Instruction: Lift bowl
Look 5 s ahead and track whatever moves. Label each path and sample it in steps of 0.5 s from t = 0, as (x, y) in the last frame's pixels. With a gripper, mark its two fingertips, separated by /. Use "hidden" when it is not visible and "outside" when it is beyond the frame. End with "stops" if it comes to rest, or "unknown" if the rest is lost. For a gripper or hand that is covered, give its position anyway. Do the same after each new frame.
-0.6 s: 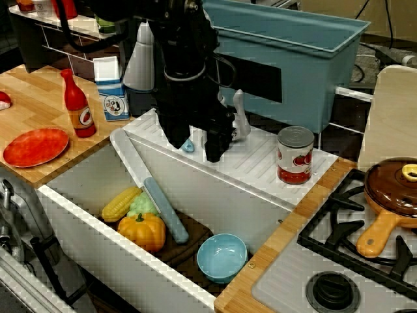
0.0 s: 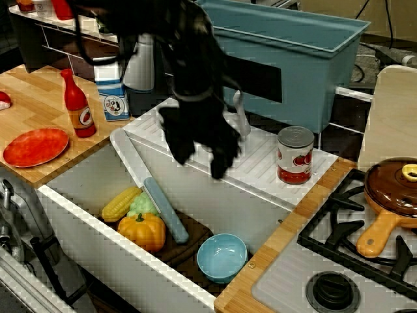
black gripper: (182, 163)/(217, 178) (186, 179)/(220, 195) (190, 196)/(224, 212) (190, 211)/(223, 229) (195, 229)/(228, 247) (204, 242)/(236, 261) (207, 243)/(239, 260) (208, 243)/(241, 257) (208, 249)/(241, 261) (207, 262)/(239, 274) (209, 266)/(241, 277)

